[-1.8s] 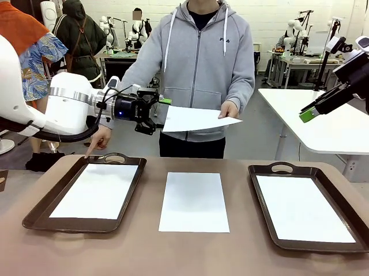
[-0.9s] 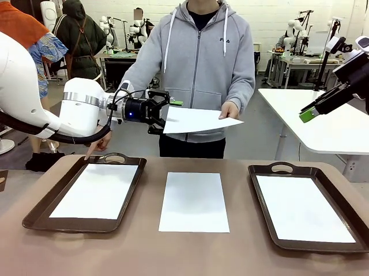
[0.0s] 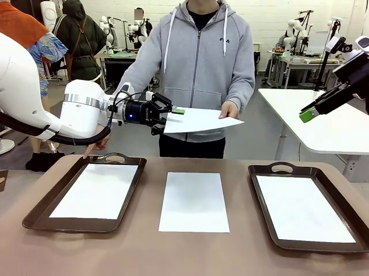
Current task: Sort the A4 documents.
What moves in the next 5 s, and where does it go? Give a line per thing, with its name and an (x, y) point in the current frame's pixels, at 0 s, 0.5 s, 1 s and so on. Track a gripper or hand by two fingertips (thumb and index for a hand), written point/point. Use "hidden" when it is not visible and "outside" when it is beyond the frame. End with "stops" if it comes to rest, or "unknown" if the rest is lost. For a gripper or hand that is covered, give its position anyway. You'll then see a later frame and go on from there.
white A4 sheet: (198, 120) (199, 119) (199, 121) (199, 124) (195, 125) (184, 127) (170, 137) (138, 155) (120, 163) (117, 167) (111, 177)
hand on the right: (220, 118)/(227, 120) (219, 117)/(227, 119) (220, 117)/(228, 119) (222, 118)/(229, 121) (220, 123)/(226, 127) (221, 147)/(225, 150) (225, 156)/(228, 159) stops
robot's left gripper: (186, 120)/(186, 122) (186, 121)/(186, 121) (186, 121)/(186, 121) (186, 121)/(186, 122) (186, 121)/(186, 122) (185, 123)/(185, 123) (166, 126)/(166, 126) (133, 141)/(133, 141) (116, 151)/(116, 151) (112, 155)/(112, 155) (102, 167)/(102, 167)

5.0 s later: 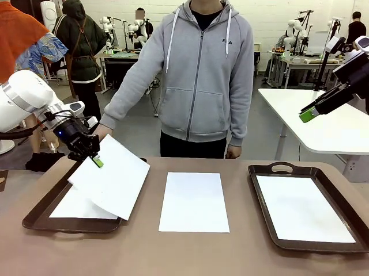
white A4 sheet: (111, 177) (104, 181) (102, 184) (101, 185) (100, 187) (97, 190) stops
hand on the left: (102, 144)/(88, 154) (103, 144)/(89, 151) (103, 144)/(89, 149) (101, 144)/(89, 149) (99, 144)/(88, 149) (102, 138)/(97, 138) (156, 144)/(153, 144) (156, 147)/(153, 149) (156, 151)/(153, 153) stops
robot's left gripper: (102, 167)/(102, 167) (93, 170)/(93, 170) (89, 176)/(89, 176) (87, 179)/(83, 179) (92, 177)/(77, 180) (92, 174)/(68, 178) (95, 169)/(72, 175) (90, 172)/(66, 177) (90, 172)/(67, 176) (98, 166)/(75, 169) (93, 136)/(71, 138)

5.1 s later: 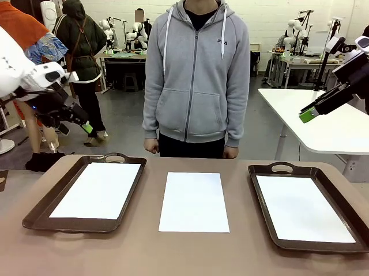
white A4 sheet: (194, 202) (194, 202) (194, 202) (194, 202) (194, 202) (194, 202) (194, 202) (194, 202) (196, 202) (195, 191) (197, 147)
hand on the left: (157, 151)/(155, 154) (157, 151)/(155, 154) (157, 151)/(155, 154) (157, 151)/(155, 154) (157, 151)/(154, 154) (158, 150)/(154, 152) (163, 146)/(156, 150) (172, 171)/(161, 178) (177, 171)/(168, 175) (173, 161)/(168, 163) (174, 130)/(169, 132)
hand on the right: (223, 156)/(226, 159) (223, 156)/(226, 159) (223, 156)/(226, 159) (223, 156)/(226, 159) (223, 156)/(226, 159) (222, 154)/(225, 157) (216, 149)/(221, 154) (211, 165)/(220, 179) (207, 164)/(217, 180) (217, 157)/(223, 167) (220, 131)/(226, 135)
robot's left gripper: (91, 132)/(69, 134) (110, 119)/(95, 115) (122, 113)/(106, 106) (119, 122)/(108, 113) stops

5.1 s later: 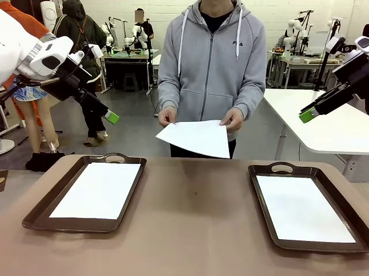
white A4 sheet: (197, 137) (198, 132) (197, 126) (196, 122) (197, 118) (200, 116) (202, 116) (200, 116) stops
hand on the left: (174, 123)/(169, 125) (174, 121)/(169, 124) (173, 120)/(167, 122) (150, 125)/(141, 129) (115, 136)/(101, 142) (97, 142)/(80, 150) (100, 143)/(82, 152) (96, 146)/(80, 156) stops
hand on the right: (220, 124)/(227, 128) (221, 124)/(228, 127) (220, 122)/(227, 125) (221, 120)/(225, 123) (224, 118)/(224, 122) (228, 117)/(226, 121) (230, 116)/(230, 121) (225, 115)/(231, 118) (222, 113)/(230, 115) (223, 112)/(231, 114) (223, 110)/(231, 113)

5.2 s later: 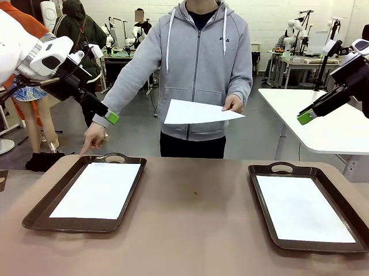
robot's left gripper: (117, 121)/(107, 113) (117, 121)/(107, 113) (115, 119)/(103, 112) (116, 108)/(100, 108) (138, 105)/(123, 115) (158, 99)/(145, 114) (172, 108)/(159, 124) (178, 102)/(168, 122) (179, 97)/(171, 119) (179, 89)/(174, 115) (178, 89)/(174, 116)

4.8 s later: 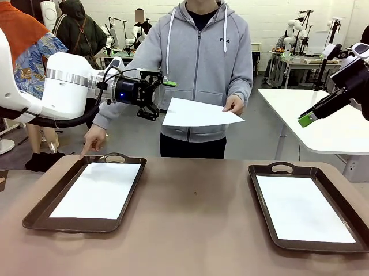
robot's left gripper: (178, 88)/(174, 115) (178, 92)/(172, 119) (177, 92)/(171, 119) (177, 94)/(170, 121) (177, 94)/(170, 121) (177, 94)/(170, 121) (177, 94)/(172, 121) (175, 93)/(172, 121) (186, 106)/(182, 132) (184, 107)/(182, 120) (183, 113)/(183, 114)

